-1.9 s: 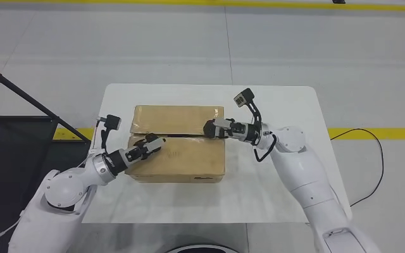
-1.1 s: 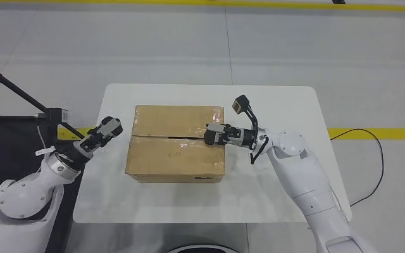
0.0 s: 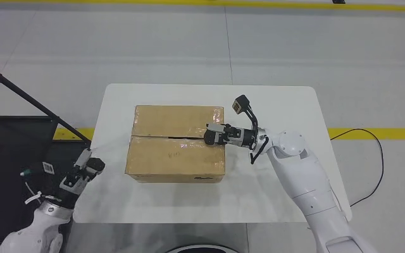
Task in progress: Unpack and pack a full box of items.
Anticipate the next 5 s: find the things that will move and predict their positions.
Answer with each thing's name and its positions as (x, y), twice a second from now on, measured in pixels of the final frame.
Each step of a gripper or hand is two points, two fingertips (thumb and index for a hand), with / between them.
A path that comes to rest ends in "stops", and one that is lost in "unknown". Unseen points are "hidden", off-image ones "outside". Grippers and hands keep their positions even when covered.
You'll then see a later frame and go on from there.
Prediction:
clear packing tape strip: hidden hidden (119, 149) (111, 140) (103, 127) (106, 120) (113, 117) (122, 113) (132, 109) (142, 107) (150, 110)
robot's left gripper: (98, 160)/(87, 150) (110, 169)/(101, 151) (113, 154)/(101, 134) (95, 135)/(79, 119) (82, 113)/(65, 100) (75, 102)/(62, 91) (92, 95)/(82, 84) (119, 93)/(115, 86) (143, 94)/(146, 88) (165, 97)/(172, 91) (176, 99)/(184, 93)

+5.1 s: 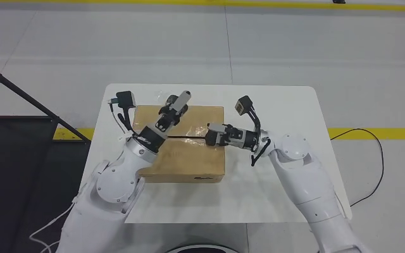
clear packing tape strip: (152, 110) (164, 116) (173, 128) (176, 132) (177, 136) stops
robot's left gripper: (179, 100)/(187, 94) (193, 106)/(204, 100) (202, 111)/(214, 104) (206, 112)/(217, 104) (203, 107)/(213, 99) (196, 105)/(204, 96) (191, 104)/(197, 95) (172, 106)/(170, 95) (175, 125)/(172, 112) (173, 131)/(174, 117) (173, 132)/(173, 118)
robot's right gripper: (208, 124)/(206, 136) (211, 122)/(208, 135) (215, 122)/(210, 134) (216, 121)/(211, 134) (217, 122)/(213, 134) (219, 129)/(219, 142) (216, 133)/(218, 143) (215, 139)/(215, 139) (214, 137)/(214, 137) (217, 136)/(219, 138) (229, 130)/(234, 139)

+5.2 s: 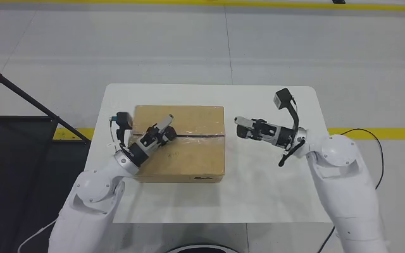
robot's left gripper: (171, 130)/(170, 116) (129, 127)/(122, 113) (118, 147)/(110, 133) (123, 146)/(114, 133) (124, 143)/(115, 130) (121, 140)/(112, 126) (124, 140)/(114, 127) (128, 141)/(116, 128) (124, 147)/(111, 133) (123, 150)/(108, 137) (115, 152)/(99, 138)
robot's right gripper: (235, 118)/(238, 127) (196, 130)/(196, 130) (168, 134)/(168, 134) (168, 134)/(168, 134) (184, 135)/(184, 135) (201, 137)/(201, 137) (216, 135)/(217, 136) (197, 142)/(197, 142) (175, 135)/(175, 135) (155, 134)/(155, 134) (141, 130)/(141, 130)

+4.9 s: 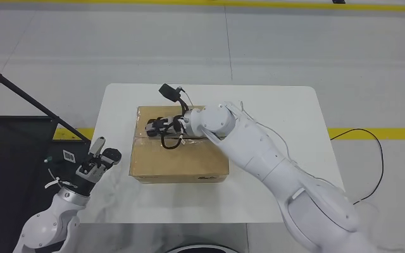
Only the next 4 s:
robot's left gripper: (116, 151)/(100, 138) (114, 152)/(98, 138) (113, 152)/(96, 139) (115, 151)/(99, 137) (118, 151)/(103, 137) (120, 151)/(105, 137) (120, 152)/(106, 138) (117, 148)/(101, 135) (110, 145)/(91, 138)
robot's right gripper: (145, 127)/(145, 127) (131, 135)/(131, 135) (140, 137)/(140, 137) (157, 137)/(157, 137) (176, 138)/(176, 138) (198, 138)/(199, 138) (224, 135)/(224, 135) (247, 128)/(248, 128) (281, 108)/(279, 115)

